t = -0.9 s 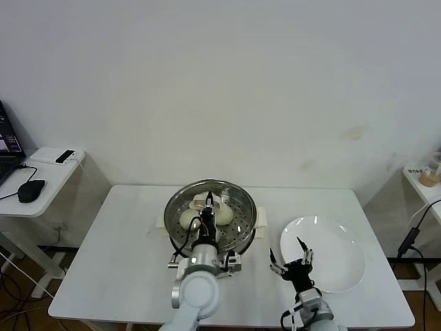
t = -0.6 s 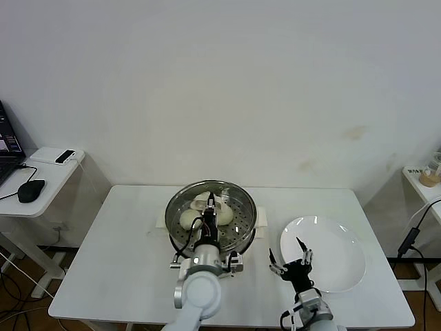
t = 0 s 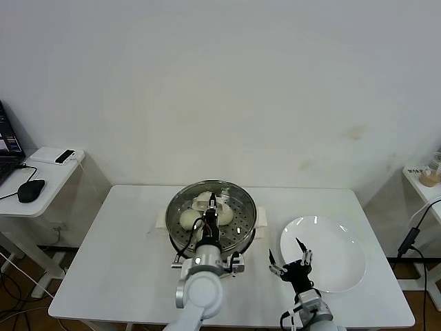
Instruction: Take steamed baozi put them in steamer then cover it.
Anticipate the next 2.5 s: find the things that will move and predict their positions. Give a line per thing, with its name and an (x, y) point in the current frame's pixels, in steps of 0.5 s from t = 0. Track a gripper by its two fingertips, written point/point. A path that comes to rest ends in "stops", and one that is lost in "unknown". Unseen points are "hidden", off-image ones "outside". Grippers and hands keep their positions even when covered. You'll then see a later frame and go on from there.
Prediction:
robot's left gripper: (217, 195)/(217, 196) (216, 195)/(216, 197) (213, 190)/(215, 204) (193, 199)/(203, 219) (147, 228)/(178, 240) (119, 254)/(153, 253)
robot's right gripper: (297, 239)/(271, 248) (296, 239)/(270, 249) (297, 240)/(271, 249) (304, 242)/(278, 252) (315, 244)/(288, 253) (323, 248)/(296, 257)

